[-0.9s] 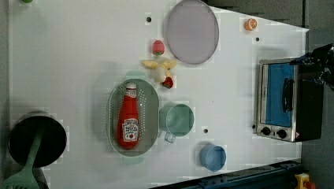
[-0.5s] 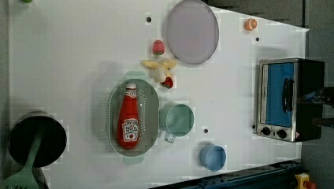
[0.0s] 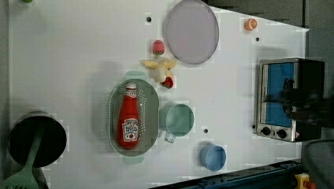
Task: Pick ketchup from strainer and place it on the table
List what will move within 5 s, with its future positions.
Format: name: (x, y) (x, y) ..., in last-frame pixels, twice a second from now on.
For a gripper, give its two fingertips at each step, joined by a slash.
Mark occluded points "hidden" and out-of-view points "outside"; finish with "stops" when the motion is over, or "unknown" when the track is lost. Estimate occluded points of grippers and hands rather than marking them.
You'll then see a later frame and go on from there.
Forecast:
red ketchup bottle: (129, 117) (129, 117) (129, 117) (129, 117) (129, 117) (129, 115) (129, 114) (144, 109) (178, 88) (229, 51) (250, 56)
black robot gripper: (265, 99)/(287, 116) (188, 122)/(204, 128) (146, 125)/(158, 131) (125, 128)/(139, 131) (118, 129)/(136, 130) (117, 126)/(134, 127) (117, 126)/(134, 127) (129, 123)/(145, 126) (160, 101)/(179, 107) (211, 59)/(234, 70) (235, 61)/(256, 72)

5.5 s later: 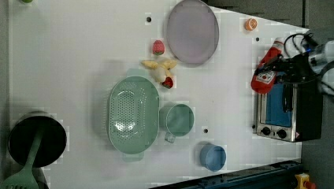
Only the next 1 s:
red ketchup bottle: (268, 67) (245, 75) (224, 81)
black robot gripper: (256, 70)/(273, 80) (234, 78)/(251, 87) (214, 86)/(230, 93)

